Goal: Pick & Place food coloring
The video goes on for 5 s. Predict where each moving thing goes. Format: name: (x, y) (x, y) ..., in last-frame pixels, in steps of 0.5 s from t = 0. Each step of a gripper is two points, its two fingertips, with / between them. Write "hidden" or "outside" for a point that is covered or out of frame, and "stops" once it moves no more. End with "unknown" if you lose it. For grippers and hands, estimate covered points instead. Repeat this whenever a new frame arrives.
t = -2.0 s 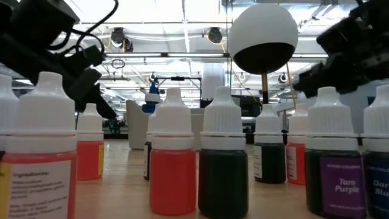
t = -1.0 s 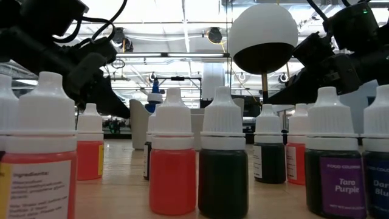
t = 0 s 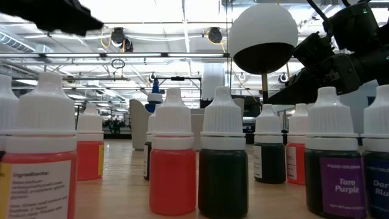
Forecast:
robot's left gripper: (104, 23)/(103, 22) outside (95, 11)/(95, 11) (84, 36)/(84, 36) (86, 62)/(85, 62) (86, 65)/(84, 64) (88, 64)/(85, 63) (90, 50)/(88, 48) (90, 50)/(88, 49) (90, 51)/(88, 50) (90, 53)/(88, 52)
robot's right gripper: (268, 102)/(268, 102) (265, 92)/(265, 92) (264, 90)/(264, 90) (264, 90)/(264, 90) (263, 86)/(263, 86) (249, 66)/(249, 66) outside outside outside outside/(388, 34) outside

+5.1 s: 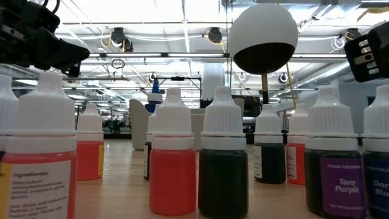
green food coloring bottle: hidden hidden hidden (313, 40) (259, 16) (202, 21) (185, 54) (182, 71) (179, 87) (176, 104) hidden
robot's right gripper: outside outside outside/(383, 49) (322, 13)/(309, 22) outside outside/(192, 4) (175, 35)/(177, 40) (170, 51)/(172, 54) (167, 76)/(170, 77) (166, 82)/(169, 84) (170, 90)/(174, 91)

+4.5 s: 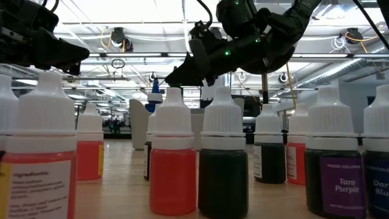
robot's left gripper: (90, 53)/(88, 52) (90, 53)/(88, 52) (92, 55)/(90, 54) (92, 55)/(90, 54) (92, 55)/(89, 54) (93, 59)/(91, 58) (95, 62)/(93, 61) (97, 63)/(95, 62) (92, 60)/(91, 59) stops
robot's right gripper: (166, 82)/(170, 84) (170, 90)/(174, 91) (163, 107)/(168, 108) (162, 103)/(168, 106) (168, 78)/(175, 80) (208, 21)/(208, 23) (261, 21)/(261, 21) (281, 55)/(281, 55) (284, 62)/(284, 62) (314, 10)/(309, 13) outside

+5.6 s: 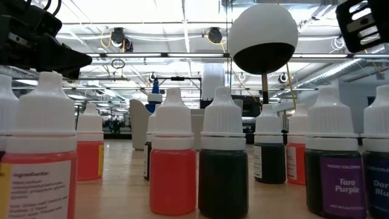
purple food coloring bottle: hidden hidden hidden hidden (325, 16) (315, 37) (316, 67) (312, 51) (277, 20) (224, 41) (195, 74)
robot's right gripper: outside outside outside outside outside (322, 8)/(312, 16) (319, 44)/(311, 50) (316, 33)/(309, 40) outside (211, 6)/(211, 12) (187, 61)/(189, 65)

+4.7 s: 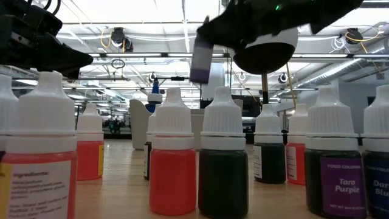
purple food coloring bottle: (202, 54) (191, 87) (175, 96) (175, 108) (172, 115) stops
robot's right gripper: (195, 34)/(196, 40) (182, 71)/(185, 74) (167, 83)/(170, 86) (167, 96)/(171, 98) (164, 109)/(169, 110) (164, 110)/(169, 111) (161, 106)/(168, 108) (159, 87)/(166, 91) (183, 31)/(186, 37) outside outside

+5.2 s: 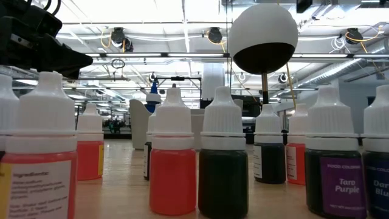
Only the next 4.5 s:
robot's left gripper: (93, 61)/(92, 60) (93, 61)/(91, 60) (93, 62)/(91, 61) (93, 65)/(91, 64) (95, 68)/(93, 68) (95, 25)/(93, 23) outside outside outside outside
robot's right gripper: outside (301, 12)/(301, 12) (307, 31)/(307, 31) (306, 42)/(306, 42) (306, 43)/(306, 43) (307, 36)/(307, 36) (307, 30)/(307, 30) (307, 33)/(307, 33) (306, 43)/(306, 43) (306, 48)/(306, 48)

